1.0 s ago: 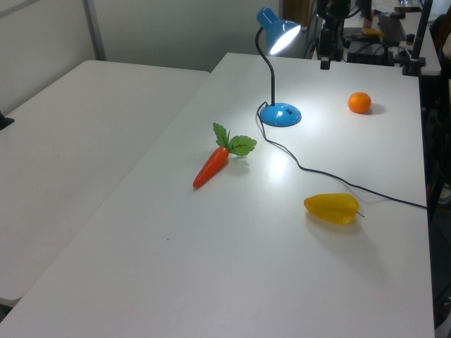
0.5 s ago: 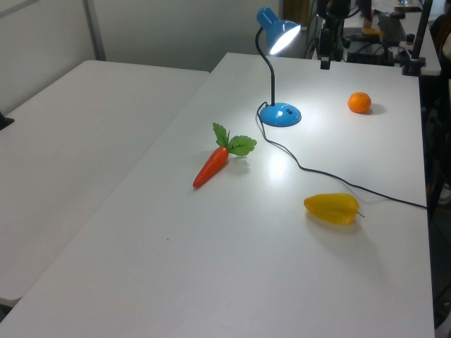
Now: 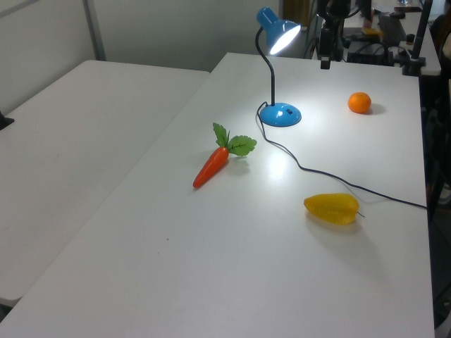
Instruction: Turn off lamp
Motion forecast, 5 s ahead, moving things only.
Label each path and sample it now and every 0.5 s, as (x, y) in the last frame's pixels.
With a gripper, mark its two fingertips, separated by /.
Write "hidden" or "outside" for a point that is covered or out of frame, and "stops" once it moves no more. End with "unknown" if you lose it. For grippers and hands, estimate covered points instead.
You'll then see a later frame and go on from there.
gripper: (332, 52)/(325, 68) (330, 60)/(326, 68) (328, 65)/(328, 65) (325, 68)/(325, 68) (315, 90)/(315, 90) (302, 104)/(302, 104) (296, 112)/(296, 112) (289, 114)/(289, 114) stops

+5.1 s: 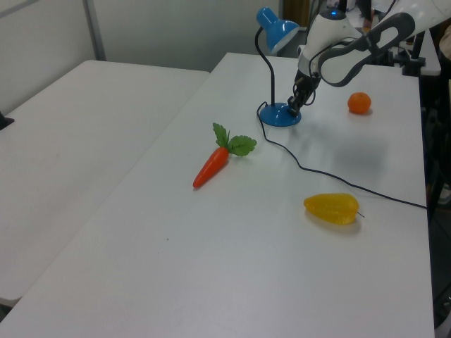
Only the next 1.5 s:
gripper: (294, 115)/(294, 115) (302, 120)/(301, 120) (309, 90)/(309, 90) (324, 74)/(322, 78)

